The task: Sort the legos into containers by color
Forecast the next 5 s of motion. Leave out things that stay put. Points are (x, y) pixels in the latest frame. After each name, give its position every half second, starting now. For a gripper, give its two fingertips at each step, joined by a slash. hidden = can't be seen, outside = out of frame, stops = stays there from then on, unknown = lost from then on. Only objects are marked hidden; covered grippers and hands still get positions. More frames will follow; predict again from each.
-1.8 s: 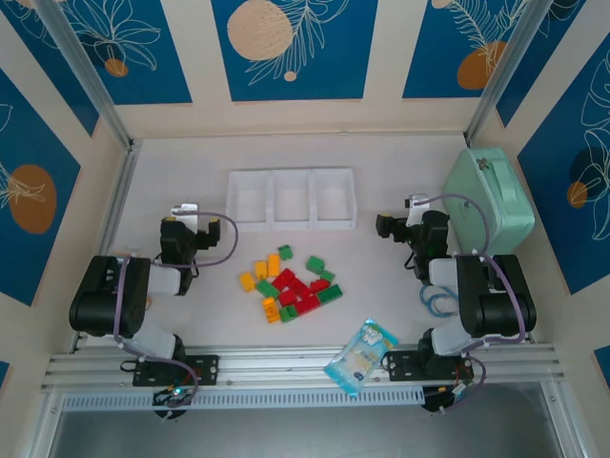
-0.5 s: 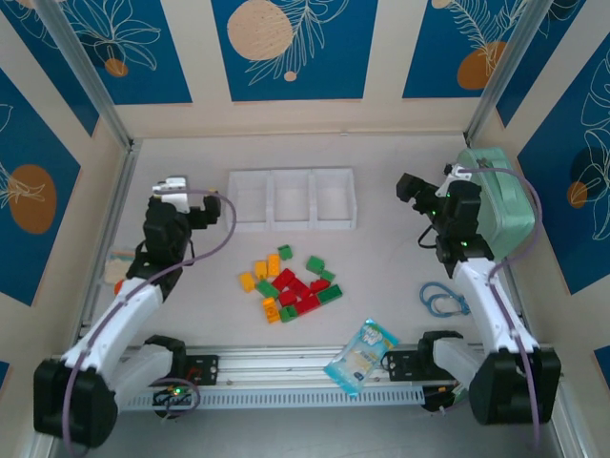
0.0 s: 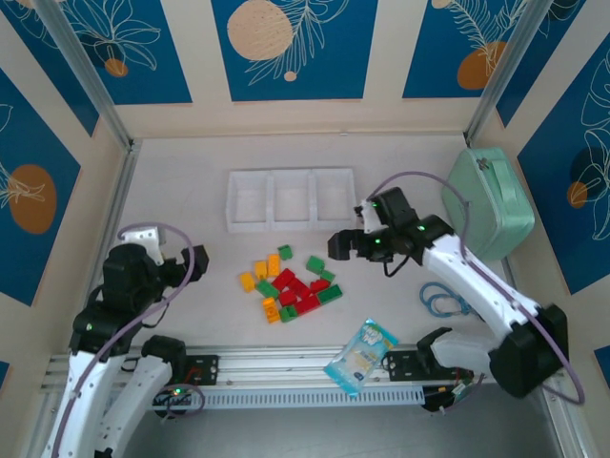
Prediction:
green lego brick: (315, 265) (315, 265) (316, 265) (317, 265) (317, 265) (318, 252) (319, 237) (322, 216) (326, 204) hidden hidden
robot's left gripper: (165, 254)/(201, 248) (156, 267)/(191, 260) (153, 268)/(189, 261) (152, 268)/(188, 261) (151, 268)/(187, 262) (151, 268)/(187, 262) (152, 269)/(188, 263) (151, 269)/(186, 264) (149, 268)/(185, 263) (156, 266)/(191, 262) (161, 264)/(196, 261)
robot's right gripper: (333, 252)/(363, 253) (305, 266)/(335, 255) (304, 277)/(329, 261) (311, 274)/(327, 261) (314, 272)/(327, 260) (317, 268)/(324, 262) (318, 222)/(327, 217) (325, 187)/(334, 185) (319, 195)/(341, 192) (311, 212)/(343, 210) (288, 243)/(315, 238)

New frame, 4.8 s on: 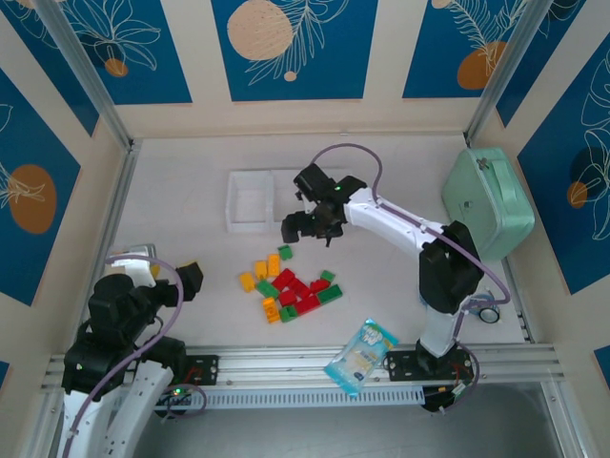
small green lego brick: (285, 252) (285, 252) (285, 252) (287, 252) (291, 251) (306, 230) (330, 200) (338, 192) (340, 192) hidden (340, 192)
robot's left gripper: (160, 264)/(195, 261) (161, 265)/(196, 261) (168, 264)/(202, 263) (199, 263)/(228, 267) stops
robot's right gripper: (293, 238)/(323, 233) (279, 247)/(304, 242) (274, 246)/(294, 241) (280, 251)/(295, 246) (284, 253)/(294, 250) (293, 233)/(303, 229) (335, 194)/(344, 193) (330, 191)/(345, 189) (324, 202)/(351, 198) (321, 254)/(353, 255) (322, 265)/(345, 274)

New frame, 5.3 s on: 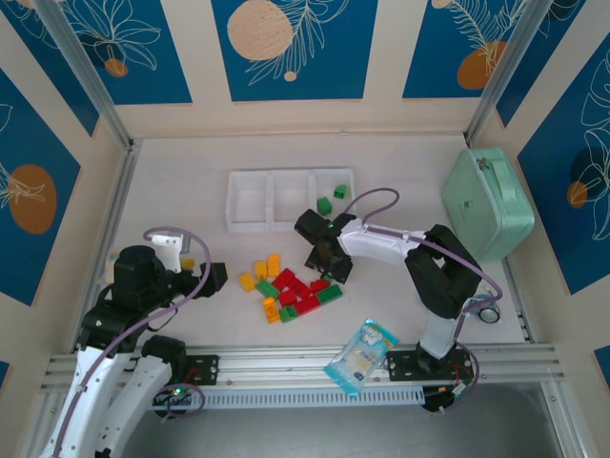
small green lego brick: (327, 277) hidden hidden hidden hidden hidden (337, 213) stops
robot's right gripper: (319, 267)/(339, 276) (317, 272)/(334, 279) (325, 275)/(333, 277) (315, 241)/(325, 242) (330, 182)/(339, 182) (329, 192)/(337, 192) (327, 199)/(348, 198) (343, 226)/(368, 207) (353, 298)/(357, 263) (340, 306)/(338, 277) (335, 310)/(332, 285)

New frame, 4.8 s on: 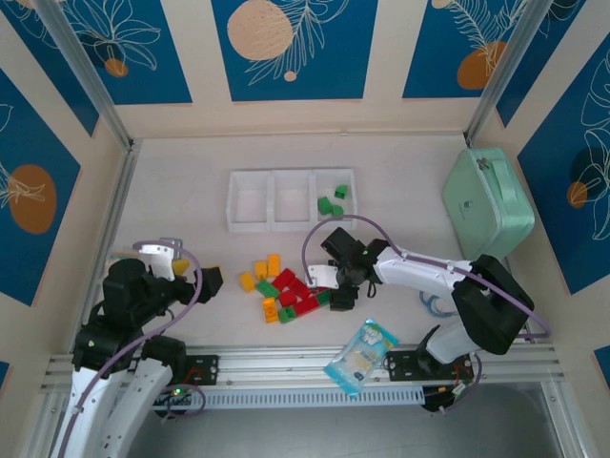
long green lego brick: (328, 296) (328, 298) (330, 294) (333, 281) (330, 194) (327, 179) (334, 196) stops
robot's left gripper: (190, 261)/(220, 266) (189, 262)/(220, 266) (189, 262)/(220, 266) (190, 262)/(220, 267) (191, 262)/(221, 266) (192, 261)/(222, 266) (197, 261)/(226, 266) (199, 265)/(228, 268) (235, 304)/(267, 310) (251, 309)/(277, 310) (249, 309)/(265, 308)
robot's right gripper: (335, 302)/(334, 277) (337, 313)/(334, 293) (340, 306)/(340, 295) (340, 288)/(340, 278) (332, 205)/(337, 198) (328, 189)/(334, 184) (328, 196)/(345, 187) (340, 188)/(367, 178) (369, 213)/(400, 215) (357, 222)/(387, 224) (355, 224)/(385, 225)

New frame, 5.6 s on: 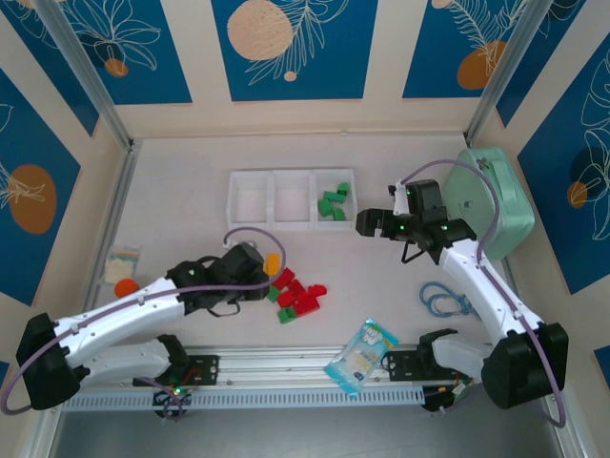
robot's left gripper: (253, 284)/(263, 283) (276, 214)/(287, 215) (292, 198)/(301, 200) (286, 196)/(306, 199) (256, 229)/(283, 231) (233, 274)/(258, 271) (240, 275)/(257, 271) (223, 284)/(246, 279) (226, 296)/(250, 291) (231, 294)/(254, 290) (227, 287)/(249, 286)
robot's right gripper: (362, 222)/(393, 224) (363, 233)/(393, 236) (374, 241)/(400, 247) (374, 246)/(399, 252) (371, 249)/(395, 257) (365, 250)/(388, 261) stops

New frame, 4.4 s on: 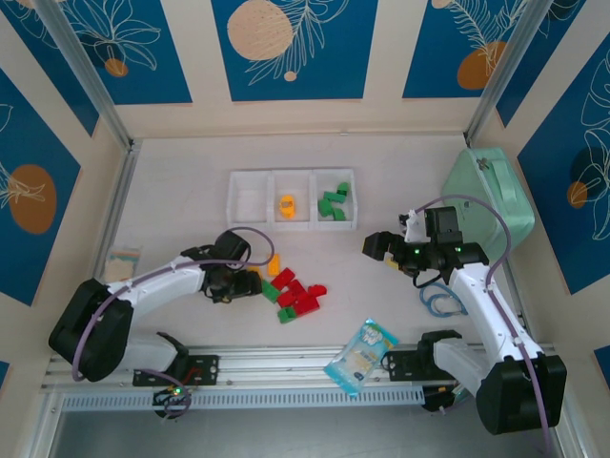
robot's left gripper: (231, 295)/(255, 290) (227, 289)/(249, 286) (229, 286)/(247, 287) (232, 283)/(245, 285) (227, 271)/(241, 271) (250, 219)/(263, 219) (277, 188)/(290, 189) (286, 180)/(303, 181) (264, 193)/(295, 195) (235, 266)/(269, 263) (239, 273)/(265, 268)
robot's right gripper: (364, 250)/(388, 261) (365, 251)/(389, 262) (365, 251)/(390, 262) (366, 249)/(392, 261) (368, 247)/(394, 259) (370, 241)/(396, 251) (372, 246)/(398, 256) (376, 247)/(403, 256) (376, 250)/(404, 258) (380, 248)/(409, 256) (380, 249)/(410, 256)

